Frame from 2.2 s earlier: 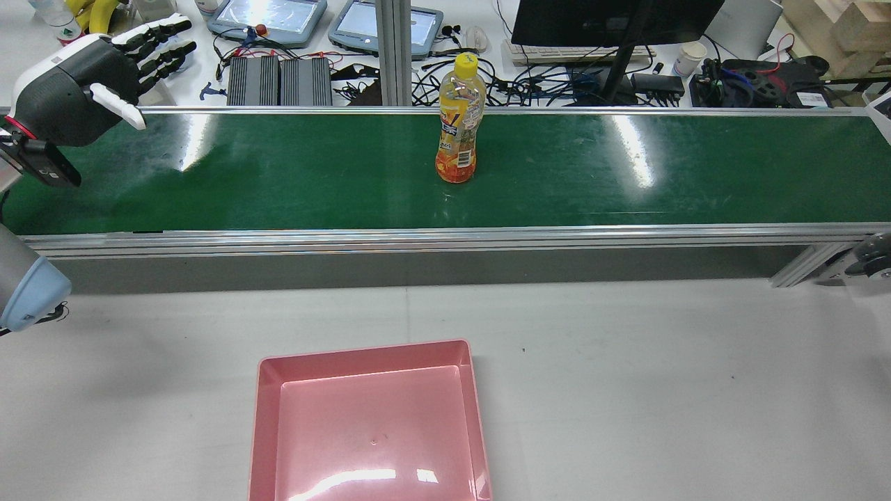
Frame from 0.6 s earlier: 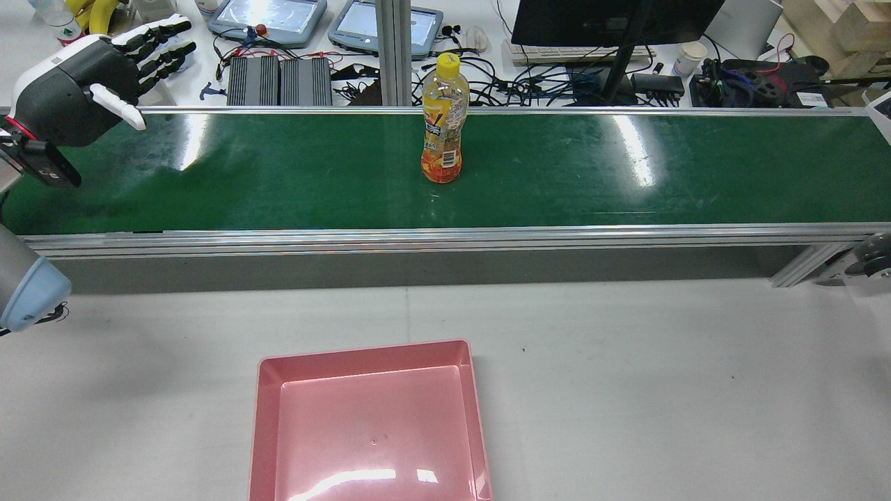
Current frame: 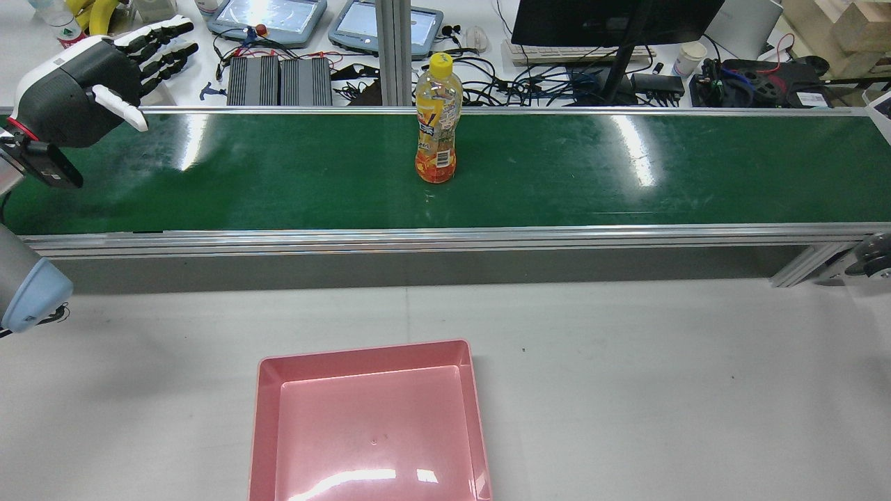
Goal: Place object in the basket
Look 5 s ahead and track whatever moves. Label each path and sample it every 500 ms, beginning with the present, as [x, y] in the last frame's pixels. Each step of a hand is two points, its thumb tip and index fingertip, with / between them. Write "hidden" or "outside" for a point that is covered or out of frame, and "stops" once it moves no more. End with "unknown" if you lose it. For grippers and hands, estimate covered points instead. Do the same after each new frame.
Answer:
yellow-capped plastic drink bottle: [437, 118] [433, 118] [428, 118] [422, 118] [418, 118] [412, 118] [408, 118] [402, 118] [397, 118] [392, 118] [386, 118]
black-and-white five-fingered robot hand: [146, 129]/[192, 25] [148, 129]/[195, 25] [149, 131]/[196, 26] [147, 130]/[196, 26] [146, 127]/[195, 24] [146, 127]/[195, 24] [156, 125]/[205, 21] [179, 128]/[227, 25] [212, 134]/[262, 34] [249, 144]/[298, 41] [260, 135]/[311, 29]

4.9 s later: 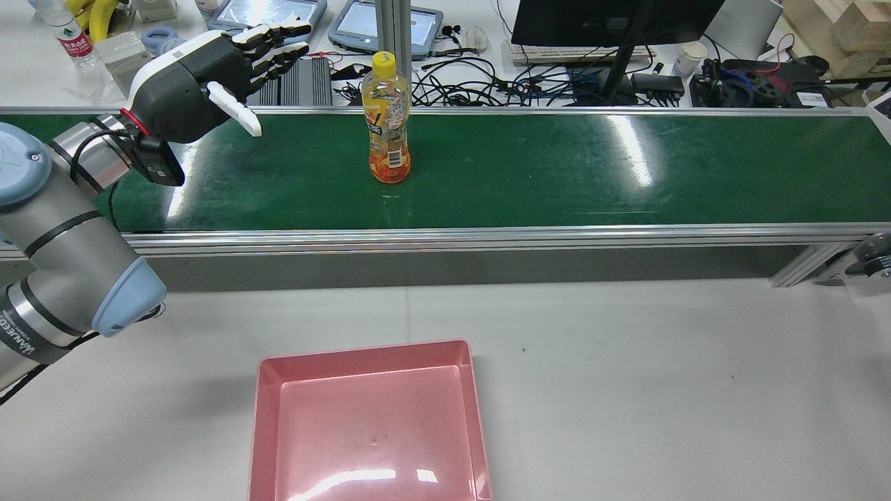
yellow-capped plastic drink bottle: [387, 118] [382, 118] [376, 118] [371, 118] [365, 118] [360, 118] [355, 118] [350, 118] [347, 120] [345, 117] [354, 110]
black-and-white five-fingered robot hand: [259, 134]/[310, 28] [270, 144]/[318, 39] [285, 150]/[329, 47] [306, 145]/[345, 44] [322, 148]/[360, 51] [334, 153]/[373, 56] [346, 158]/[385, 61] [354, 162]/[391, 70] [368, 158]/[382, 92] [374, 129]/[380, 85] [385, 119]/[391, 76]

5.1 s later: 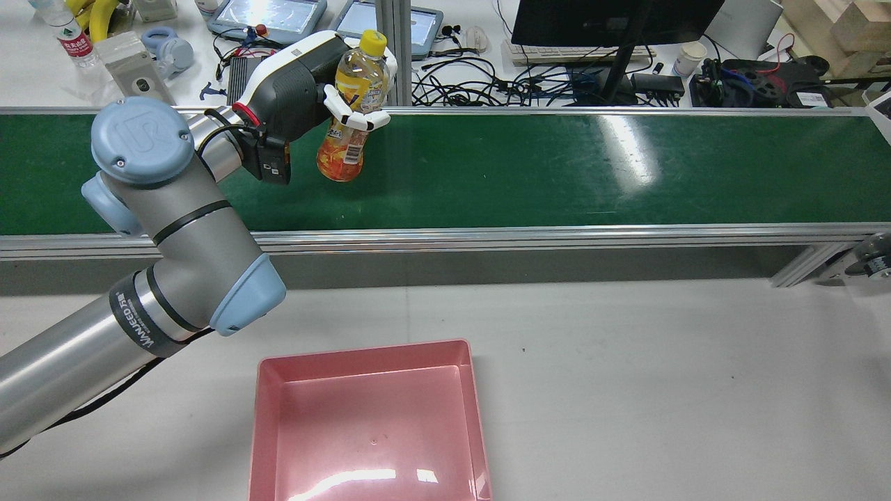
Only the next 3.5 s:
yellow-capped plastic drink bottle: [355, 109] [330, 165] [341, 239] [353, 313] [342, 358] [304, 367] [299, 406] [294, 427]
black-and-white five-fingered robot hand: [387, 118]/[393, 75] [362, 179]/[375, 136] [373, 255]/[391, 209] [385, 332]/[407, 282] [365, 392]/[409, 310] [307, 431]/[393, 284] [273, 451]/[390, 285] [264, 450]/[389, 285]

